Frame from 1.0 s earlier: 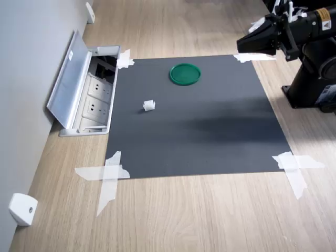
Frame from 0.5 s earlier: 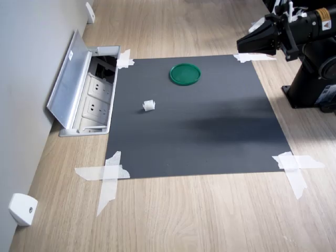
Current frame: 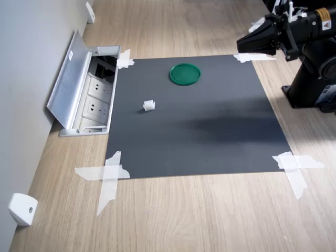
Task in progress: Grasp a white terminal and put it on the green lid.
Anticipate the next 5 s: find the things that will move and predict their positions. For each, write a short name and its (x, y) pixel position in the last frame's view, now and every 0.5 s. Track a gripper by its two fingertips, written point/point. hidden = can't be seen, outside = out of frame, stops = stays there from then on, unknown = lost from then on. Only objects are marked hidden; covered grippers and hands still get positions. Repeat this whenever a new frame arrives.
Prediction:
white terminal: (149, 106) (149, 106) (149, 106) (149, 106) (149, 106) (149, 106) (149, 106) (149, 106) (149, 106) (153, 104) (171, 91)
black robot gripper: (238, 50)/(237, 43) (238, 49)/(237, 42) (238, 49)/(237, 42) (234, 50)/(232, 43) (220, 49)/(217, 44) (191, 62)/(187, 56) (164, 90)/(155, 79) (159, 105)/(149, 88) (156, 114)/(147, 99) (156, 110)/(152, 102) (174, 96)/(170, 89)

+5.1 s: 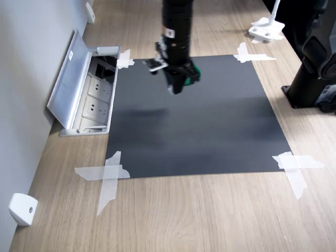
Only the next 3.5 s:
white terminal: (174, 89) (180, 77) (185, 66) (188, 69) stops
black robot gripper: (177, 93)/(173, 86) (182, 82)/(179, 75) (187, 70)/(184, 65) (190, 74)/(186, 67) (190, 71)/(182, 58) (187, 45)/(182, 34) (210, 48)/(207, 39) (233, 51)/(231, 43)

